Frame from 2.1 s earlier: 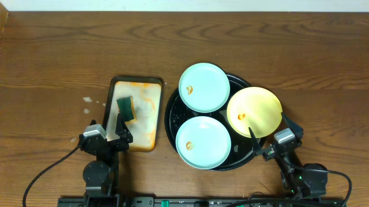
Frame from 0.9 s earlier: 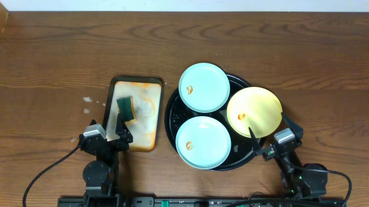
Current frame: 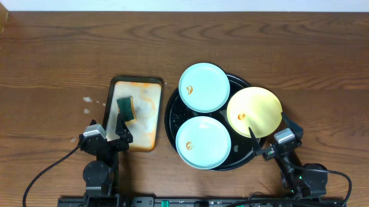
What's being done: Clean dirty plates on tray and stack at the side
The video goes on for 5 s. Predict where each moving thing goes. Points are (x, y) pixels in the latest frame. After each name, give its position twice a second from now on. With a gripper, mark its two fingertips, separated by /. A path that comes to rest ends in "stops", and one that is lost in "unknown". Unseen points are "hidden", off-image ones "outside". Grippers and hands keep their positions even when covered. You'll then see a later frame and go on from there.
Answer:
robot's left gripper: (98, 122)/(123, 118) (98, 122)/(123, 118) (110, 120)/(134, 120) (124, 114)/(146, 116) (127, 101)/(148, 97) (108, 118)/(131, 110) (118, 112)/(126, 109) (130, 112)/(131, 112) (128, 103)/(130, 102) (118, 106)/(129, 102) (128, 110)/(130, 109)
robot's right gripper: (250, 127)/(280, 114) (250, 127)/(280, 114) (242, 134)/(269, 115) (244, 133)/(271, 112) (242, 97)/(267, 86) (238, 94)/(260, 91) (237, 97)/(259, 95) stops

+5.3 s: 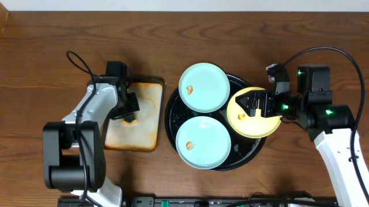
green and yellow sponge: (129, 112) (131, 112) (131, 112) (134, 115) (134, 114) (134, 115) (137, 114) (139, 112) (141, 114) stops
robot's left gripper: (129, 111)/(130, 111) (126, 101)/(138, 97) (127, 106)/(138, 102) (133, 107)/(135, 106) (126, 105)/(139, 101) (133, 114)/(137, 113) (131, 104)/(138, 102) (130, 107)/(142, 104) (142, 110)/(144, 110) (137, 109)/(147, 106) (138, 110)/(143, 109)

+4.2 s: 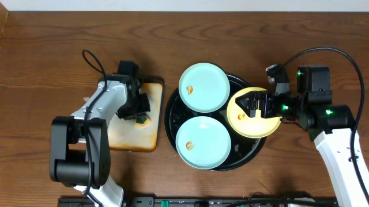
robot's left gripper: (141, 113)/(144, 112) (136, 108)/(146, 105) (141, 109)/(143, 109) (136, 109)/(147, 106) (137, 111)/(146, 109) (142, 109)/(143, 109) (136, 109)/(146, 106) (139, 111)/(145, 110) (141, 111)/(143, 111) (140, 99)/(142, 99) (140, 108)/(141, 108)

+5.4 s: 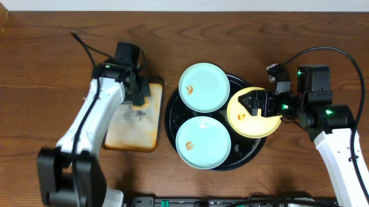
green and yellow sponge: (139, 98) (167, 76) (190, 70) (192, 81) (196, 87) (201, 93) (198, 93) (197, 88) (180, 83) (151, 89) (133, 97)
pale green plate: (204, 87) (204, 87) (204, 87) (205, 87) (205, 88) (206, 89) (206, 90) (205, 90) (208, 89) (214, 82) (217, 77)
robot's left gripper: (141, 90)/(142, 90) (169, 71)/(170, 71) (191, 68)/(193, 68) (193, 73)/(194, 73) (195, 73)/(196, 73) (201, 86)/(202, 86) (194, 89)/(195, 89) (184, 86)/(185, 87) (176, 80)/(177, 80) (143, 78)/(144, 78) (129, 90)/(130, 89)
robot's right gripper: (240, 98)/(258, 96) (229, 82)/(239, 79) (224, 84)/(231, 83) (226, 82)/(231, 81) (228, 82)/(228, 81) (228, 81)/(228, 81) (228, 82)/(228, 82) (227, 84)/(227, 84) (228, 83)/(228, 83) (242, 68)/(242, 68) (236, 65)/(236, 65)

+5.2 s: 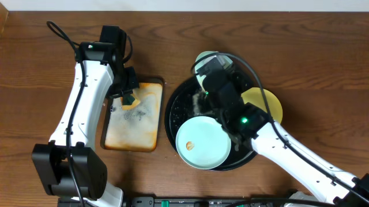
green and yellow sponge: (130, 99) (130, 99) (130, 99) (130, 99) (130, 99) (130, 100) (129, 101) (129, 101) (129, 101) (131, 105) (133, 110)
pale green plate: (217, 76) (219, 83) (219, 84) (219, 84) (219, 84) (222, 82) (233, 80) (283, 79) (308, 96) (311, 101) (309, 101)
robot's left gripper: (128, 91)/(130, 91) (128, 91)/(130, 91) (128, 91)/(130, 91) (128, 91)/(130, 91) (128, 91)/(130, 91) (128, 92)/(130, 91) (128, 93)/(130, 93) (128, 93)/(130, 93) (128, 93)/(130, 93) (129, 93)/(130, 93) (134, 109)/(135, 109)
robot's right gripper: (234, 64)/(234, 64) (230, 68)/(230, 68) (230, 68)/(230, 68) (230, 68)/(230, 68) (230, 67)/(230, 67) (230, 68)/(230, 68) (254, 70)/(254, 70) (309, 81)/(309, 81) (341, 108)/(341, 108) (333, 94)/(343, 104) (298, 88)/(312, 94)

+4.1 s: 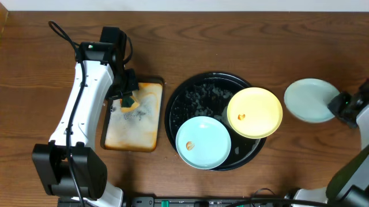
green and yellow sponge: (129, 101) (131, 106) (134, 111) (136, 115) (138, 115) (140, 116) (150, 106) (162, 94) (206, 90) (231, 100) (241, 108)
robot's left gripper: (128, 93)/(130, 93) (130, 96)/(131, 95) (135, 112)/(136, 111) (137, 109)/(138, 109) (139, 98)/(140, 98) (140, 111)/(141, 111) (138, 103)/(139, 103) (154, 91)/(155, 91) (207, 82)/(208, 82) (233, 99)/(234, 100) (238, 103)/(239, 103)
robot's right gripper: (338, 110)/(340, 111) (329, 84)/(340, 95) (293, 90)/(307, 96) (290, 91)/(305, 96) (290, 91)/(305, 96) (290, 92)/(305, 97) (290, 95)/(306, 100) (283, 104)/(297, 110) (276, 99)/(293, 100) (276, 110)/(287, 110) (277, 115)/(278, 115)

